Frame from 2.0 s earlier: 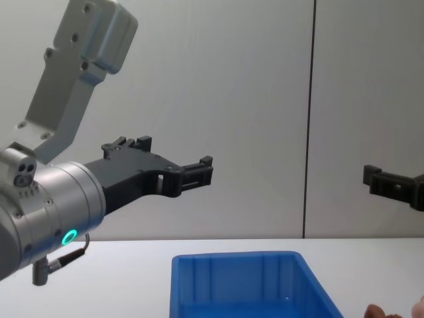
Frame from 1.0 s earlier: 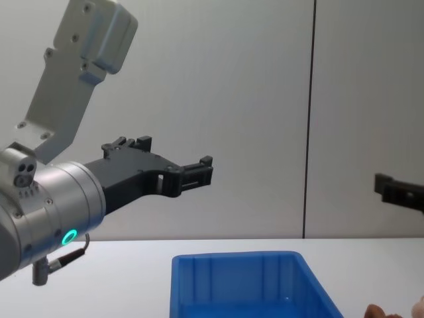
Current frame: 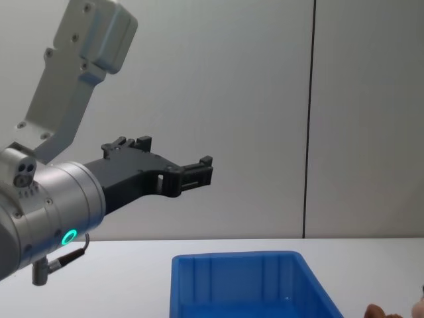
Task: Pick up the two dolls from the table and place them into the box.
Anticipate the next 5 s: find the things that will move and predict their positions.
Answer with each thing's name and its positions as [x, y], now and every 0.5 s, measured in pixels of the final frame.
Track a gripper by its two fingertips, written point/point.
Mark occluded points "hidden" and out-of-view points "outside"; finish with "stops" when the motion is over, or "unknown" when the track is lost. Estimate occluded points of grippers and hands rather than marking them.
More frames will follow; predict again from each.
pink toy pig: [420, 310] [420, 310] [419, 307] [416, 301] [403, 266] [384, 213] [321, 210] [264, 312] [261, 315] stops
right gripper: [423, 293]/[423, 270] [423, 317]/[423, 304] [423, 317]/[423, 314] [423, 317]/[423, 312] [409, 287]/[422, 280] [385, 236]/[419, 227] [323, 233]/[360, 221] [275, 276]/[304, 252] [291, 271]/[333, 244] [352, 284]/[398, 261] [423, 306]/[423, 282]

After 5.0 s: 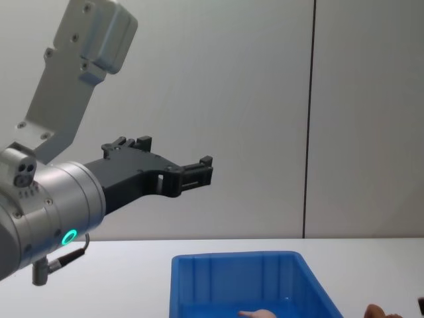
pink toy pig: [261, 315] [261, 315] [261, 315] [261, 315] [261, 315] [261, 315] [266, 315] [272, 314] stops
brown toy lion: [381, 315] [381, 315] [381, 315] [376, 306] [336, 274] [295, 243] hidden hidden hidden hidden hidden
left gripper: [145, 144]/[207, 166] [145, 144]/[207, 166] [145, 144]/[207, 166] [145, 144]/[207, 166] [145, 144]/[207, 166] [145, 144]/[207, 166] [145, 144]/[207, 166] [145, 144]/[207, 166] [134, 150]/[197, 173] [120, 158]/[183, 182] [86, 194]/[151, 220]
right gripper: [423, 306]/[423, 282] [411, 317]/[423, 317] [376, 317]/[404, 317] [366, 312]/[399, 301] [328, 277]/[361, 266] [289, 242]/[322, 230] [287, 243]/[324, 228] [295, 252]/[336, 235] [328, 260]/[369, 241] [368, 267]/[407, 246] [386, 271]/[423, 248]

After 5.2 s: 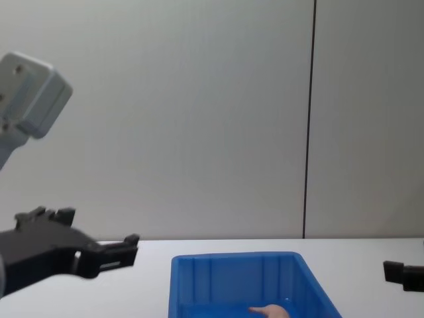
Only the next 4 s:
small blue toy: hidden hidden hidden hidden hidden hidden [123, 258] [178, 216] hidden
left gripper: [68, 216]/[133, 244] [47, 267]/[113, 295] [45, 303]/[108, 317] [51, 317]/[113, 317] [67, 317]/[110, 317] [86, 295]/[115, 298] [113, 253]/[142, 262] [174, 207]/[209, 219] [193, 191]/[250, 211]

